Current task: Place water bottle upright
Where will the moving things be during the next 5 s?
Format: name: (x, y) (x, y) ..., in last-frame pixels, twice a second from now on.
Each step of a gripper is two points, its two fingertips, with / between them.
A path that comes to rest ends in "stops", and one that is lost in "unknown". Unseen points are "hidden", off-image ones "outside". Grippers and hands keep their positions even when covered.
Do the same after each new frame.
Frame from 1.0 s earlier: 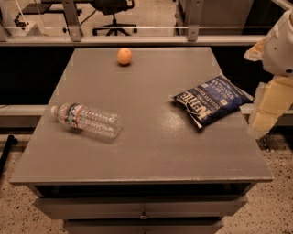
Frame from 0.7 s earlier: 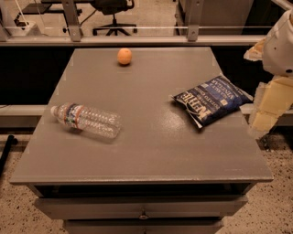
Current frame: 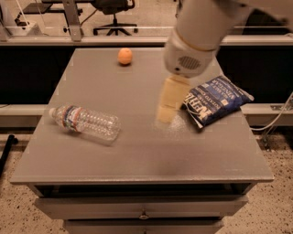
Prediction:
clear plastic water bottle: (86, 122) (86, 122) (86, 121) (86, 121) (87, 121) (88, 119) (91, 105) (85, 88) (79, 73) (82, 64) (82, 64)
robot gripper with yellow fingers: (161, 127)/(174, 54) (126, 131)/(142, 62) (92, 134)/(109, 70) (67, 137)/(87, 78) (69, 134)/(85, 89) (73, 130)/(84, 103) (75, 115)/(84, 94) (68, 93)/(78, 75) (60, 75)/(70, 58) (64, 64)/(74, 49) (64, 66)/(73, 49)

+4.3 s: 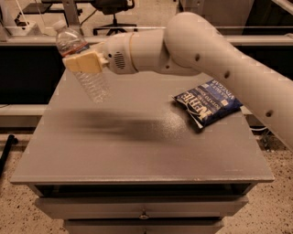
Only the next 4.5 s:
clear plastic water bottle: (82, 64) (82, 64) (82, 65) (82, 69) (83, 80) (86, 88) (89, 96) (90, 96) stops
robot gripper with yellow fingers: (65, 64)/(74, 48) (64, 65)/(74, 49) (64, 67)/(73, 50) (64, 72)/(74, 54) (67, 84)/(76, 65) (70, 92)/(80, 73) (74, 99)/(84, 81) (76, 102)/(87, 82) (77, 105)/(91, 83) (91, 114)/(121, 70)

